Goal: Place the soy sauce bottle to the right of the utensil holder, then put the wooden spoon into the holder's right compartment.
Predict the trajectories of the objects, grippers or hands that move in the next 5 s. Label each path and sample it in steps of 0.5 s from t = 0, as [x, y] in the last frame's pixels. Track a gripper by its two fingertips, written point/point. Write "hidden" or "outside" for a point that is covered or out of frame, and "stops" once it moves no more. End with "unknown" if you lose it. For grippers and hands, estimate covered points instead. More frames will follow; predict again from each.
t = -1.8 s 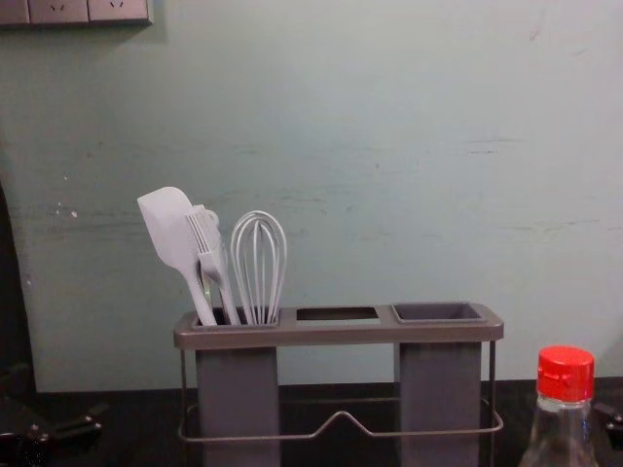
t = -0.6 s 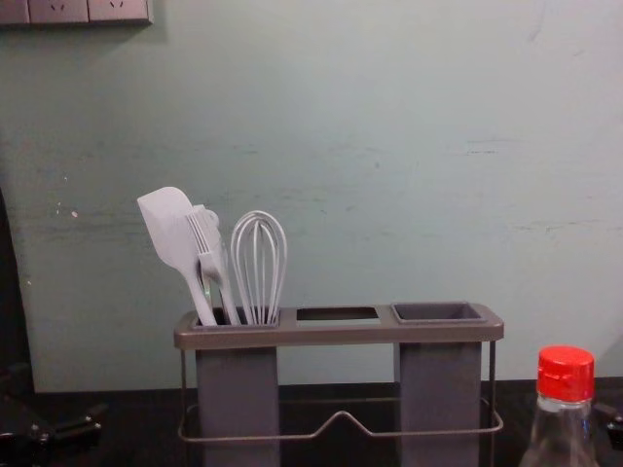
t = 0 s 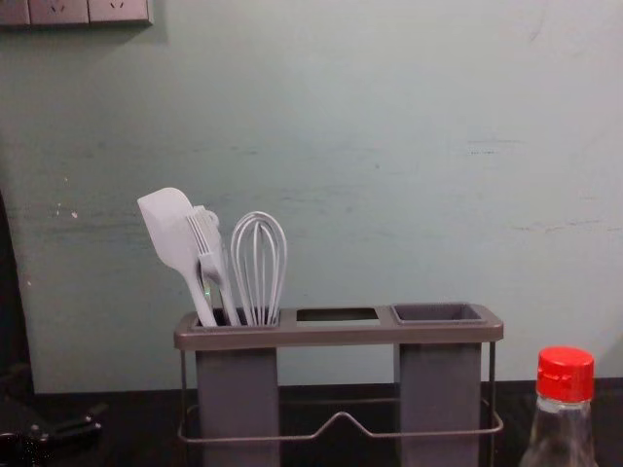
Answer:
soy sauce bottle with red cap: [562, 416] [562, 416] [562, 416] [562, 416] [562, 416] [576, 410] [598, 398] [584, 391] [571, 385] [558, 383] [550, 387]
robot's right gripper: outside outside [580, 420]/outside [524, 399]/[584, 357] [515, 379]/[556, 355] [526, 361]/[550, 346] [580, 320]/[604, 306] [603, 309]/outside [553, 286]/[581, 277] [529, 292]/[555, 286] [526, 298]/[552, 293]

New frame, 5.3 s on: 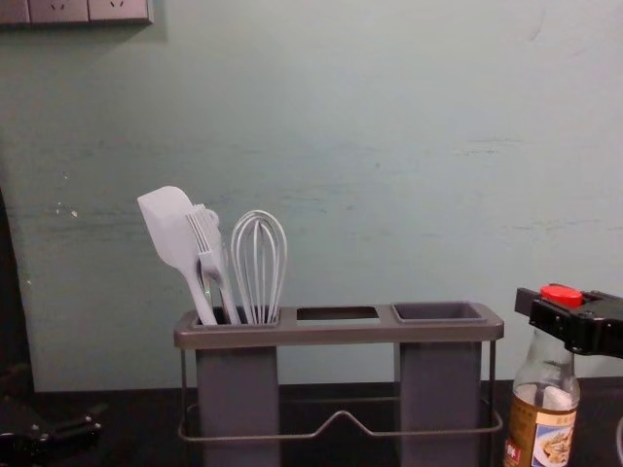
robot's right gripper: [523, 301]/[549, 296] [519, 278]/[564, 272] [535, 213]/[603, 206] [480, 264]/[539, 235] outside/[481, 439] outside outside outside outside outside outside

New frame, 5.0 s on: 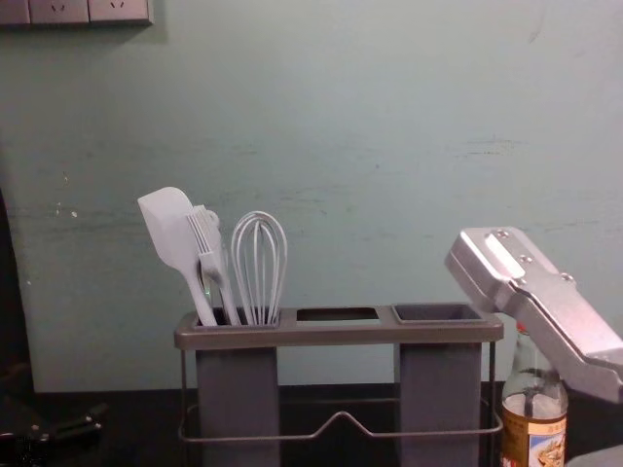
wooden spoon: hidden hidden hidden hidden hidden hidden hidden [453, 425] [501, 342] [549, 260] [564, 243]
robot's right gripper: outside outside outside outside outside outside outside outside/[464, 417] [425, 209]/[497, 179] [463, 129]/[544, 107] [462, 128]/[543, 107]

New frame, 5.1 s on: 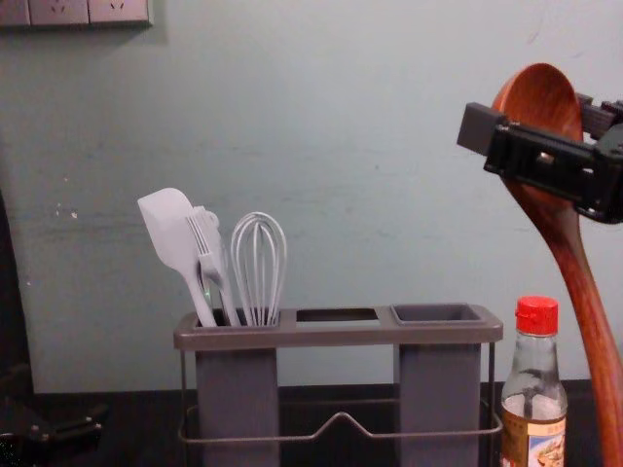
wooden spoon: [566, 243] [530, 207] [459, 163] [425, 139] [422, 160] [427, 211] [428, 258] [429, 297] [446, 321] [467, 333] [467, 333]
robot's right gripper: [469, 128]/[549, 108] [445, 92]/[514, 82] [385, 66]/[445, 56] [360, 48]/[418, 37] [368, 77]/[426, 64] [377, 122]/[435, 106] [386, 176]/[444, 159] [392, 201]/[449, 182] [395, 183]/[465, 165] [463, 98]/[535, 89] [589, 106]/outside

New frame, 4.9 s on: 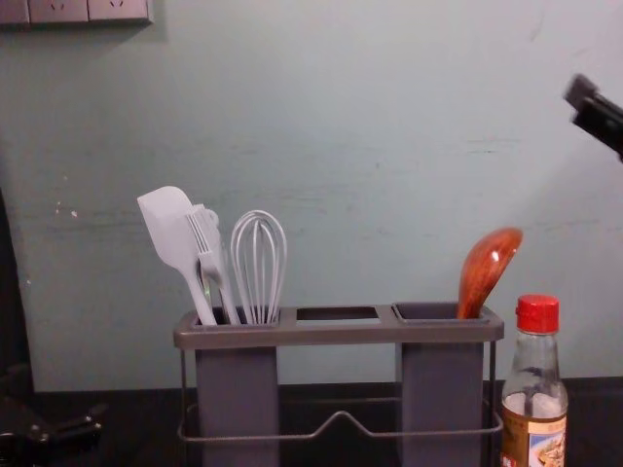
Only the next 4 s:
robot's right gripper: [577, 92]/outside [600, 223]/outside [609, 328]/outside [610, 340]/outside stops

